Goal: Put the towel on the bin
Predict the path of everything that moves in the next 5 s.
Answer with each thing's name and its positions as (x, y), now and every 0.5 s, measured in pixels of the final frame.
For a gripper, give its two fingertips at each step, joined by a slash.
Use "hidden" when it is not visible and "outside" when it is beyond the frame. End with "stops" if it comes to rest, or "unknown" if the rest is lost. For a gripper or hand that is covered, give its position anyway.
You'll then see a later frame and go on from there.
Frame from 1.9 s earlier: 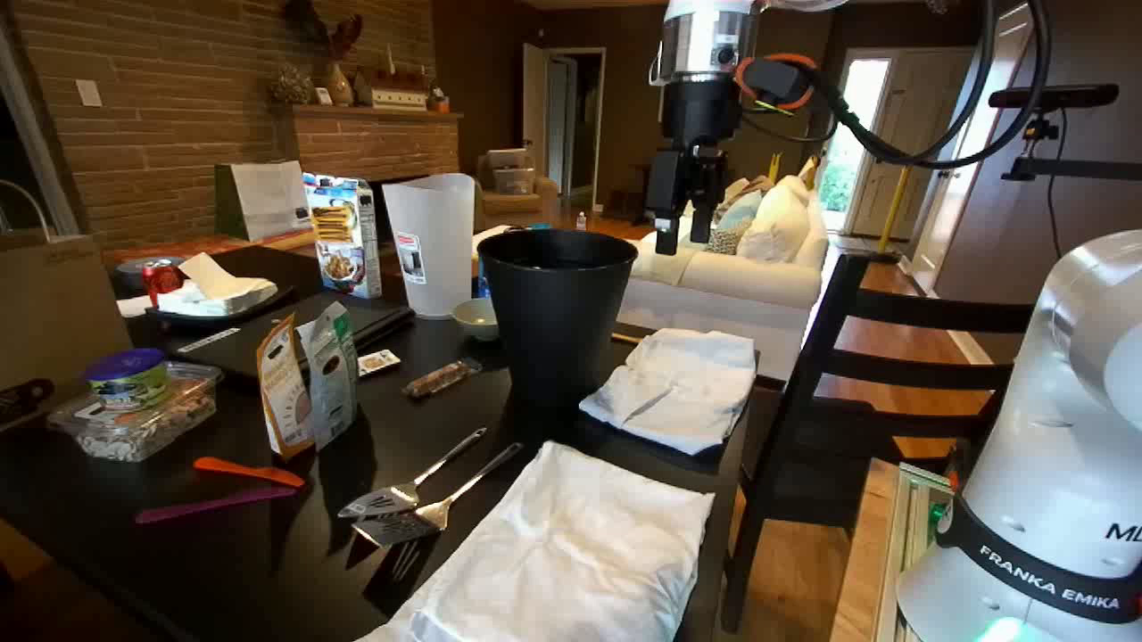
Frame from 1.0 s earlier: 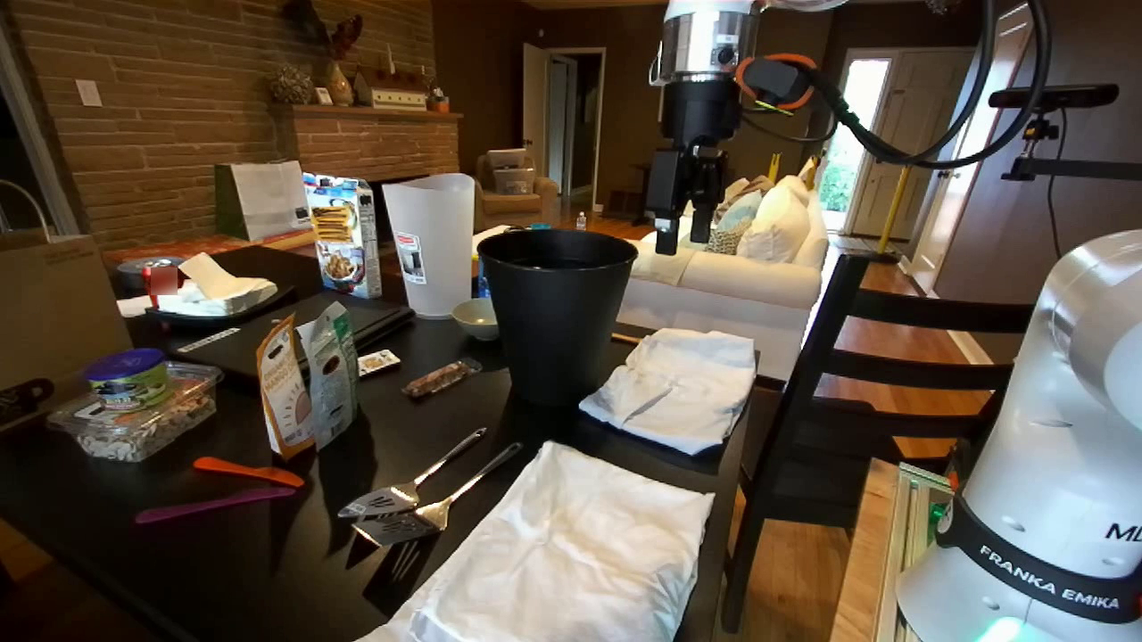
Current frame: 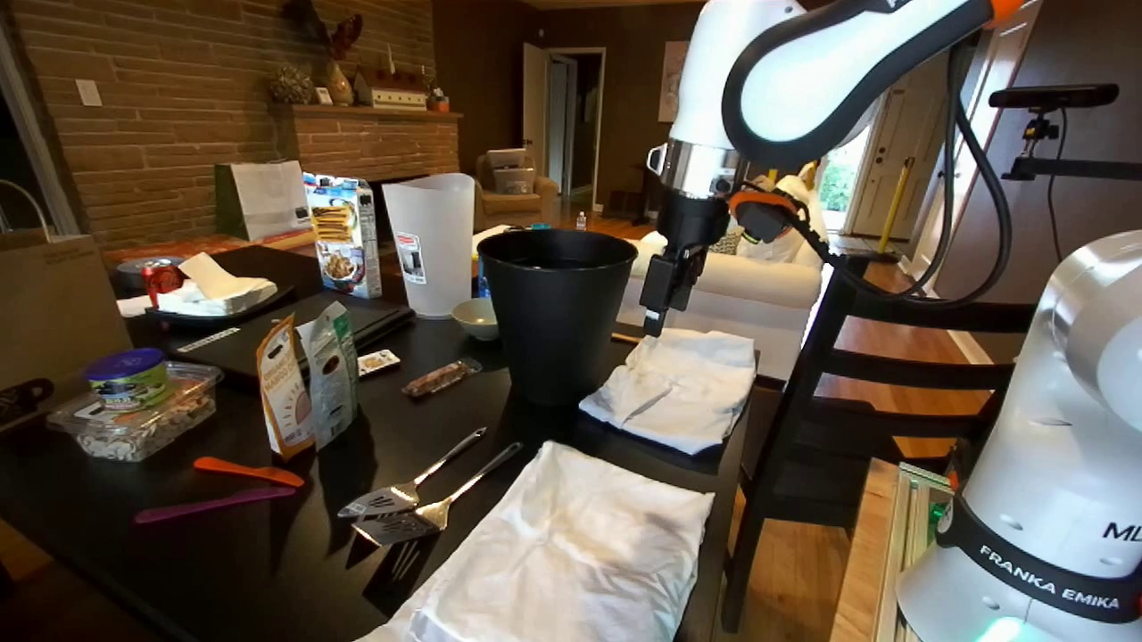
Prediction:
small white towel: (676, 387) (676, 387) (676, 387) (676, 387) (676, 387) (676, 387) (676, 387) (677, 381) (679, 366) (680, 342) (679, 312)
gripper: (676, 307)/(652, 332) (673, 313)/(650, 340) (691, 344)/(668, 377) (693, 379)/(671, 418) (685, 401)/(663, 442) (677, 410)/(656, 449) (664, 428)/(655, 446) (658, 414)/(657, 416) (659, 358)/(657, 359) (665, 302)/(664, 303) (673, 247)/(671, 248)

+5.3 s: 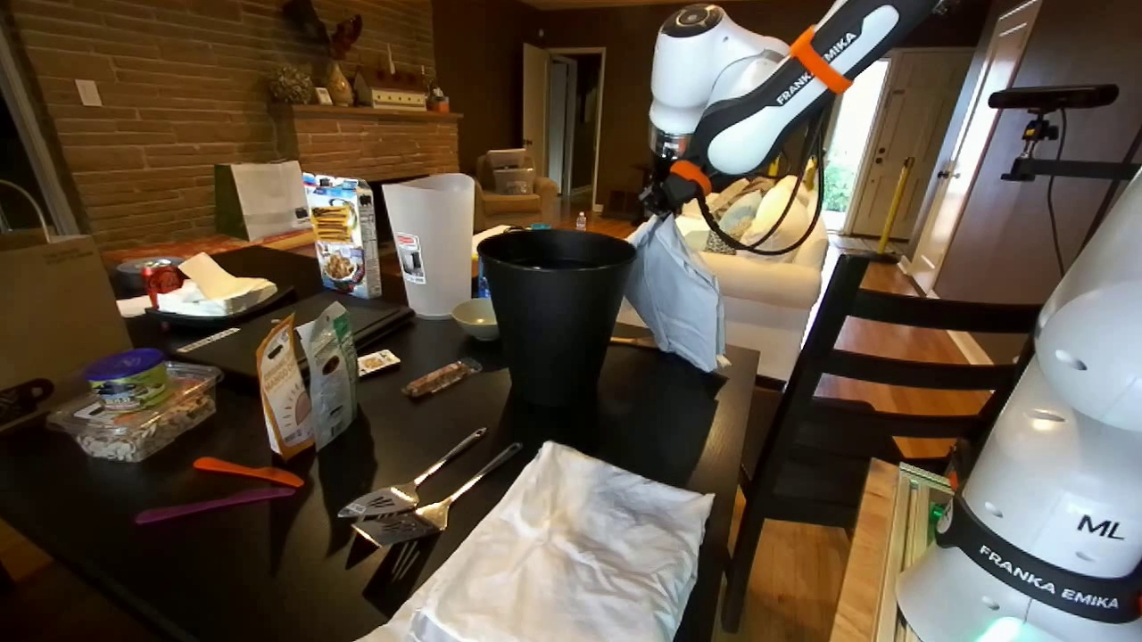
small white towel: (676, 294) (645, 273) (633, 247) (621, 233) (608, 241) (604, 252) (605, 265) (608, 275) stops
gripper: (668, 219)/(666, 220) (643, 185)/(641, 186) (625, 146)/(623, 146) (600, 152)/(597, 152) (581, 175)/(579, 175) (568, 196)/(565, 196) (568, 202)/(543, 211) (576, 192)/(532, 209) (612, 153)/(566, 169) (666, 141)/(617, 161) (669, 156)/(620, 171)

